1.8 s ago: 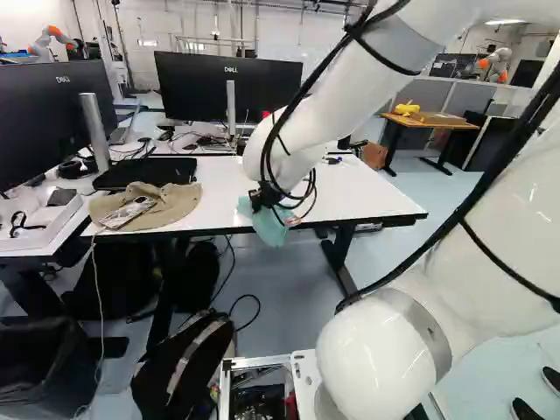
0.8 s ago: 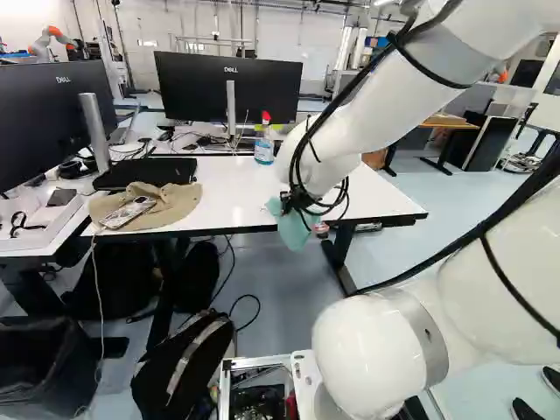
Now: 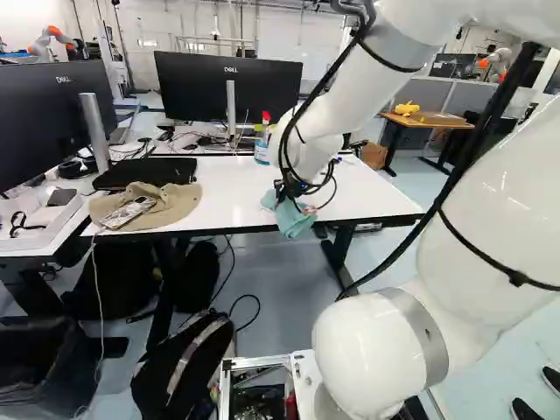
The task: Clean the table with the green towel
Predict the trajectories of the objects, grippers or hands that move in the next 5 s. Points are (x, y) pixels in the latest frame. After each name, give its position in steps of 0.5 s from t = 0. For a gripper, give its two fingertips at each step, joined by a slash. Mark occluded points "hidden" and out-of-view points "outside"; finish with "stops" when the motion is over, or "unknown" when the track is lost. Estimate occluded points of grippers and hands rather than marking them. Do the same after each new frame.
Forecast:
green towel: (290, 215) (277, 211) (265, 212) (264, 213) (270, 212) (282, 212) (295, 212) (305, 209) (309, 208) (309, 204) (309, 194)
robot's right gripper: (280, 203)/(284, 203) (266, 200)/(270, 200) (253, 202)/(257, 202) (249, 205)/(254, 204) (259, 199)/(263, 199) (274, 198)/(279, 198) (289, 198)/(293, 198) (302, 196)/(307, 196) (304, 194)/(309, 194) (305, 191)/(310, 192) (308, 177)/(313, 178)

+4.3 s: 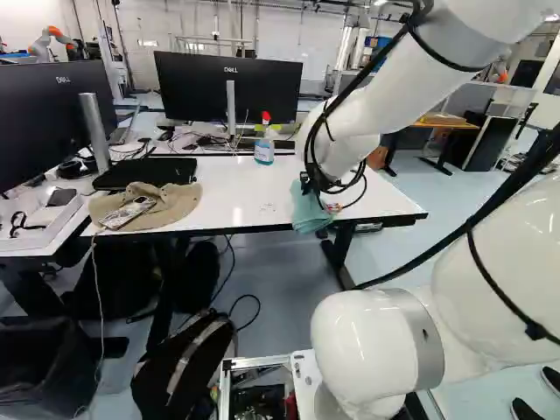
green towel: (310, 208) (309, 198) (308, 188) (296, 190) (283, 190) (273, 193) (269, 198) (268, 203) (269, 205) (270, 207) (264, 211)
robot's right gripper: (304, 194)/(309, 194) (308, 182)/(312, 183) (304, 175)/(309, 175) (291, 175)/(295, 175) (277, 175)/(282, 176) (264, 177)/(268, 177) (262, 184)/(267, 184) (262, 193)/(267, 192) (263, 197)/(267, 196) (264, 203)/(268, 203) (253, 207)/(258, 206)

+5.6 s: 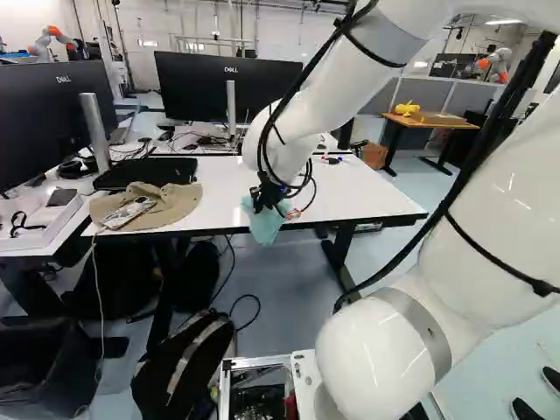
green towel: (265, 219) (278, 220) (284, 217) (279, 215) (268, 217) (261, 221) (267, 225) (279, 226) (292, 223) (294, 220) (296, 213)
robot's right gripper: (257, 215)/(262, 214) (272, 215)/(277, 215) (279, 209)/(284, 209) (268, 206)/(273, 206) (254, 209)/(259, 208) (243, 216)/(248, 215) (254, 220)/(259, 219) (270, 219)/(275, 219) (284, 215)/(288, 215) (284, 208)/(288, 208) (289, 199)/(294, 200)

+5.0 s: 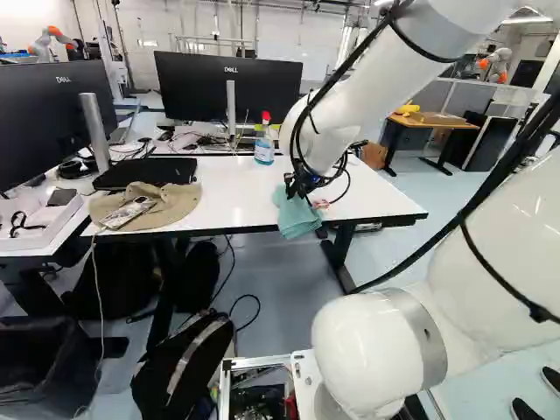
green towel: (296, 213) (308, 207) (320, 205) (331, 203) (333, 203) (333, 196) (345, 192) (357, 192) (368, 192) (366, 192) (362, 199)
robot's right gripper: (289, 199)/(294, 200) (303, 193)/(307, 193) (315, 191)/(320, 192) (326, 189)/(331, 190) (328, 189)/(333, 189) (330, 183)/(335, 184) (343, 179)/(347, 180) (356, 179)/(360, 180) (367, 179)/(371, 180) (364, 178)/(371, 180) (351, 173)/(385, 183)

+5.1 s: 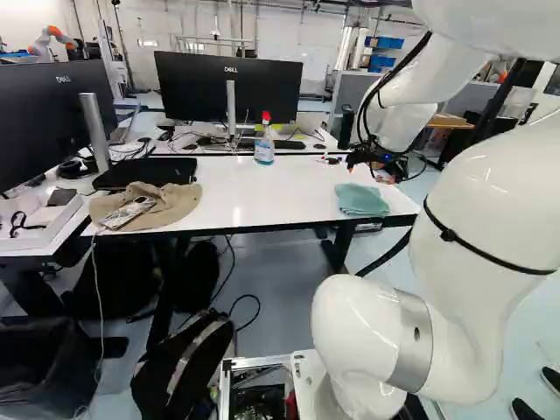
robot's right gripper: (348, 172)/(389, 184) (345, 169)/(390, 182) (333, 168)/(378, 179) (320, 168)/(364, 178) (306, 169)/(351, 177) (292, 170)/(337, 176) (279, 171)/(324, 175) (279, 172)/(324, 176) (280, 174)/(324, 177) (281, 178)/(325, 180) (282, 183)/(326, 184)

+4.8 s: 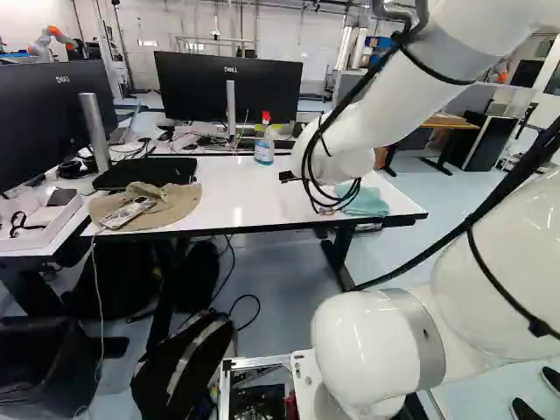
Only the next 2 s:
robot's right gripper: (281, 181)/(325, 182) (282, 185)/(327, 186) (283, 189)/(328, 189) stops

